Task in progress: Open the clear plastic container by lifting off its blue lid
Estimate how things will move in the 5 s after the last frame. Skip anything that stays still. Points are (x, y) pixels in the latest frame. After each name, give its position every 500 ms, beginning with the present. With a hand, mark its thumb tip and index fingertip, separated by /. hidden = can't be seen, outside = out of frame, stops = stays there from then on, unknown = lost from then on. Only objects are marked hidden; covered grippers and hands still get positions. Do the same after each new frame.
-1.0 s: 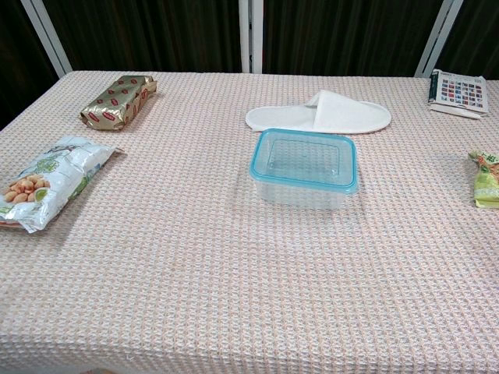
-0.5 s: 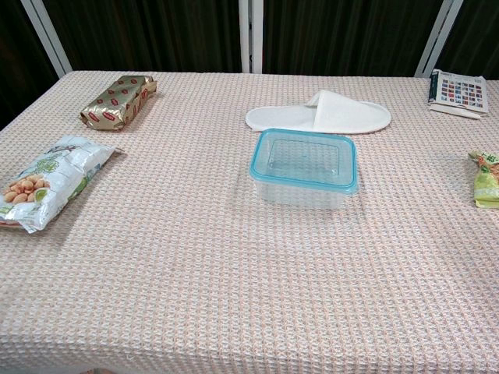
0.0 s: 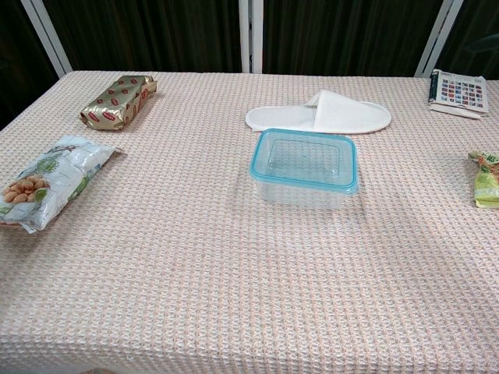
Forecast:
blue plastic lid: (304, 160) (304, 160) (304, 160) (304, 160) (305, 159) (312, 159) (319, 165) (322, 168) (323, 168) (324, 165) (327, 161)
clear plastic container: (303, 171) (303, 171) (303, 171) (303, 171) (305, 170) (311, 171) (317, 177) (319, 180) (320, 180) (322, 179) (324, 176)
left robot hand: outside (206, 194)/(274, 101) (264, 203)/(316, 129) (272, 193)/(314, 128) (265, 188)/(302, 127) (274, 189)/(304, 134) (279, 197)/(309, 139) (281, 200)/(311, 141) (282, 200)/(313, 142) stops
right robot hand: outside outside outside outside outside outside (365, 213)/(345, 149) (354, 213)/(334, 150) (354, 209)/(333, 147) (355, 201)/(337, 139) (358, 192)/(343, 131)

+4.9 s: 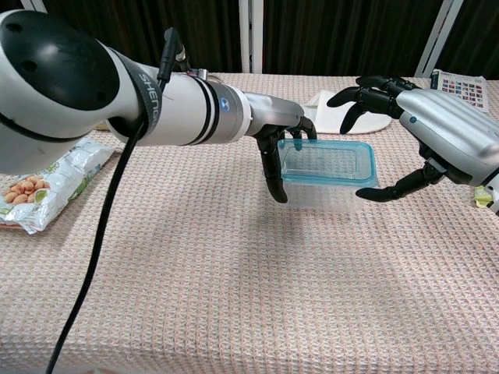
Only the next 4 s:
blue plastic lid: (327, 162) (329, 158) (328, 156) (327, 152) (328, 151) (332, 142) (370, 93) (389, 81) (361, 106)
clear plastic container: (324, 177) (326, 174) (325, 173) (326, 173) (326, 176) (326, 185) (330, 192) stops
left robot hand: (285, 201)/(314, 143) (287, 201)/(317, 140) (285, 200)/(316, 139) (286, 200)/(316, 138) (285, 201)/(319, 137) (271, 191)/(308, 122) (223, 155)/(254, 83) (116, 111)/(138, 32) outside
right robot hand: (357, 193)/(342, 132) (360, 187)/(345, 126) (362, 178)/(349, 119) (364, 163)/(353, 117) (362, 152)/(351, 134) (361, 141)/(350, 135) (399, 79)/(391, 67) (434, 59)/(445, 24) outside

